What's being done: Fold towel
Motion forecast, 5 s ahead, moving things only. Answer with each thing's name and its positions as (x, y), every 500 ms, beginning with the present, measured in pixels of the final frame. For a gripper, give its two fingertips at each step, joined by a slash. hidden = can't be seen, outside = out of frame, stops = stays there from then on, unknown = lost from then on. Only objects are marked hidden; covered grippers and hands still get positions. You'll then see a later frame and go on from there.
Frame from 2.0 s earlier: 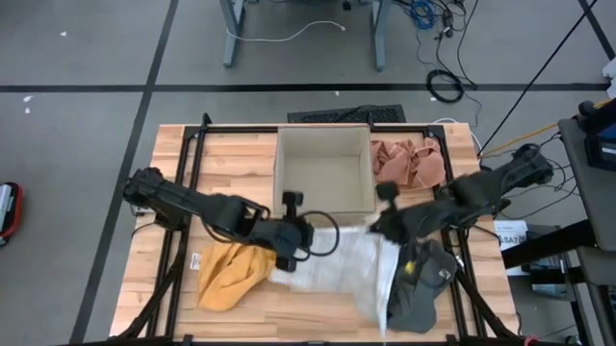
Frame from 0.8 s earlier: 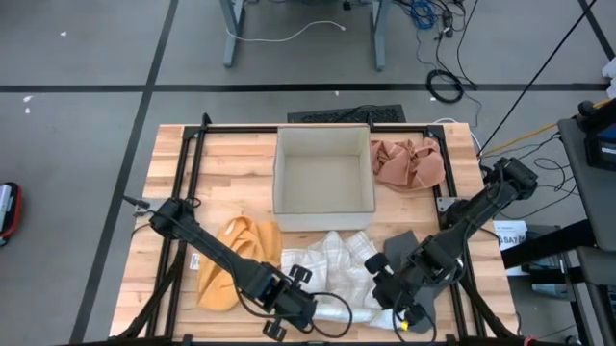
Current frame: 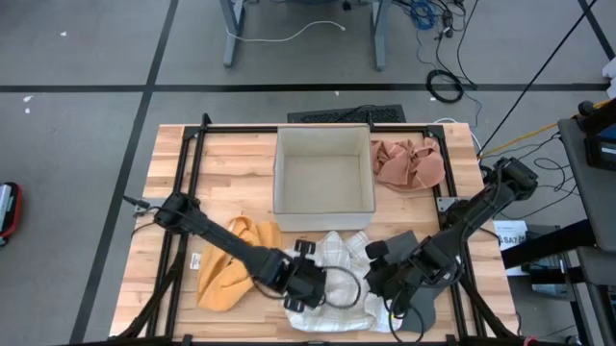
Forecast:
white plaid towel: (339, 286) (338, 287) (338, 287) (338, 291) (338, 297) stops
robot's left gripper: (314, 268)/(313, 276) (314, 267)/(313, 274) (306, 278)/(306, 278) (288, 298)/(288, 298) (281, 310)/(281, 310) (298, 284)/(298, 285) (320, 257)/(318, 266) (317, 271)/(315, 284) (312, 291)/(309, 303) (307, 298)/(304, 310) (313, 289)/(311, 302)
robot's right gripper: (368, 290)/(364, 279) (357, 270)/(355, 259) (357, 271)/(357, 267) (362, 293)/(362, 292) (387, 321)/(385, 319) (390, 322)/(383, 312) stops

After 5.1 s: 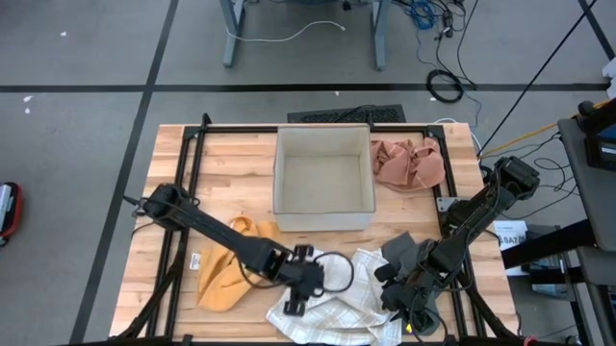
robot's left gripper: (317, 276)/(316, 289) (318, 248)/(319, 259) (318, 253)/(318, 257) (313, 255)/(313, 256) (291, 268)/(291, 268) (294, 269)/(294, 269) (301, 277)/(301, 277) (300, 270)/(300, 270) (292, 266)/(292, 266) (291, 263)/(291, 263) (288, 257)/(288, 257)
robot's right gripper: (391, 320)/(384, 309) (390, 319)/(382, 308) (389, 318)/(382, 307) (387, 311)/(381, 300) (375, 293)/(370, 281) (341, 280)/(336, 269) (329, 271)/(324, 261) (350, 288)/(345, 282) (365, 286)/(365, 285) (368, 285)/(367, 283) (368, 277)/(368, 277)

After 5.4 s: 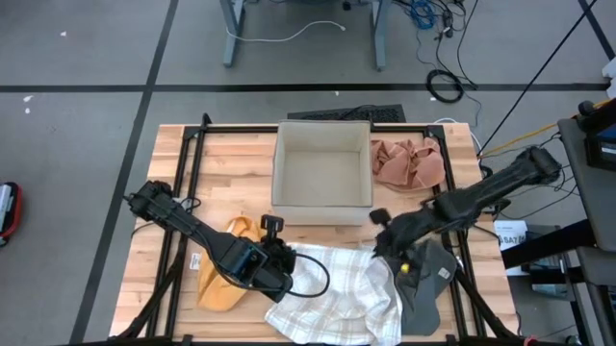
white plaid towel: (335, 294) (334, 293) (333, 292) (332, 294) (332, 294) (332, 293) (333, 287) (335, 275) (340, 257) (339, 259) (336, 266)
robot's left gripper: (284, 241)/(284, 241) (293, 214)/(293, 214) (284, 232)/(284, 232) (266, 248)/(266, 248) (265, 252)/(265, 252) (266, 251)/(266, 251) (271, 240)/(271, 240) (283, 203)/(283, 203) (271, 175)/(271, 175) (272, 208)/(272, 208) (271, 216)/(271, 216)
robot's right gripper: (373, 255)/(373, 255) (392, 230)/(392, 230) (382, 249)/(382, 249) (378, 264)/(377, 262) (375, 256)/(373, 253) (377, 253)/(377, 253) (378, 250)/(378, 250) (402, 229)/(402, 229) (424, 210)/(424, 210) (415, 222)/(415, 222) (410, 227)/(410, 227)

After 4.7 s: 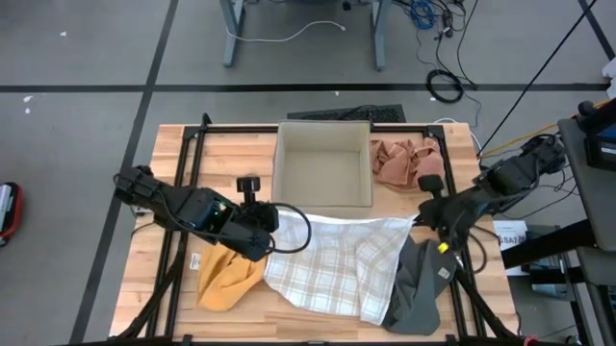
white plaid towel: (337, 263) (335, 268) (336, 266) (335, 265) (335, 265) (335, 265) (335, 265) (341, 266) (343, 260) (339, 249) (340, 243)
robot's left gripper: (272, 210)/(272, 210) (273, 220)/(273, 220) (273, 209)/(273, 219) (284, 258)/(281, 269) (280, 258)/(277, 268) (276, 258)/(273, 267) (274, 258)/(273, 260) (279, 254)/(279, 254) (262, 224)/(262, 224) (256, 198)/(256, 198) (250, 179)/(250, 179)
robot's right gripper: (413, 224)/(413, 224) (408, 229)/(408, 229) (413, 232)/(413, 222) (396, 296)/(391, 285) (387, 307)/(383, 297) (385, 301)/(383, 297) (383, 300)/(383, 300) (395, 300)/(395, 300) (421, 286)/(421, 286) (439, 279)/(439, 279) (445, 268)/(445, 268)

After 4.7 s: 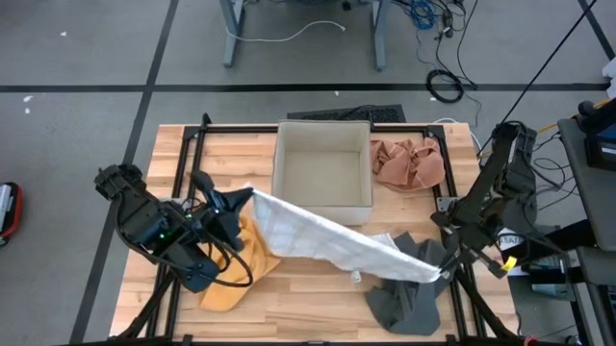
white plaid towel: (337, 242) (341, 243) (346, 244) (350, 258) (348, 273) (348, 246) (347, 236) (349, 257) (352, 275) (348, 259) (346, 245)
robot's left gripper: (252, 186)/(252, 186) (248, 176)/(248, 176) (252, 198)/(252, 198) (243, 229)/(243, 229) (224, 249)/(224, 249) (255, 207)/(255, 207) (260, 196)/(260, 196) (270, 227)/(270, 227) (260, 253)/(260, 253) (268, 218)/(268, 218) (280, 202)/(280, 202)
robot's right gripper: (442, 273)/(442, 273) (445, 259)/(445, 259) (446, 244)/(446, 244) (456, 246)/(456, 246) (467, 259)/(467, 259) (444, 231)/(444, 231) (437, 227)/(437, 227) (447, 264)/(447, 264) (468, 287)/(468, 287) (443, 253)/(443, 253) (426, 230)/(426, 230)

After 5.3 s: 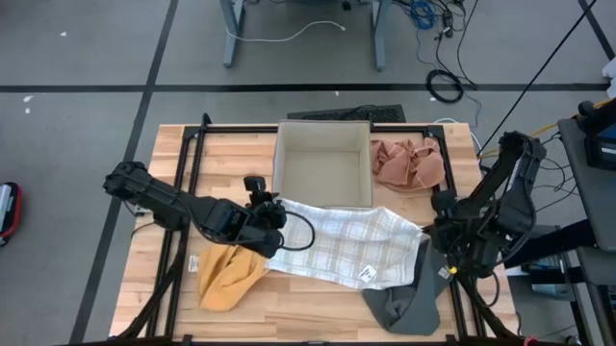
white plaid towel: (344, 243) (345, 250) (343, 253) (342, 256) (342, 257) (341, 257) (341, 256) (340, 256) (340, 255) (345, 260) (351, 267)
robot's left gripper: (279, 191)/(281, 199) (294, 185)/(299, 198) (356, 255)/(353, 270) (388, 276)/(383, 290) (393, 273)/(389, 287) (393, 275)/(389, 288) (391, 277)/(386, 290) (389, 275)/(387, 283) (381, 276)/(381, 276) (350, 283)/(350, 284) (333, 295)/(333, 295)
robot's right gripper: (423, 228)/(423, 228) (423, 228)/(423, 228) (422, 230)/(422, 230) (421, 231)/(421, 231) (419, 230)/(419, 230) (414, 235)/(414, 235) (404, 236)/(404, 236) (399, 232)/(399, 232) (404, 236)/(404, 236) (410, 243)/(410, 243) (403, 263)/(403, 263)

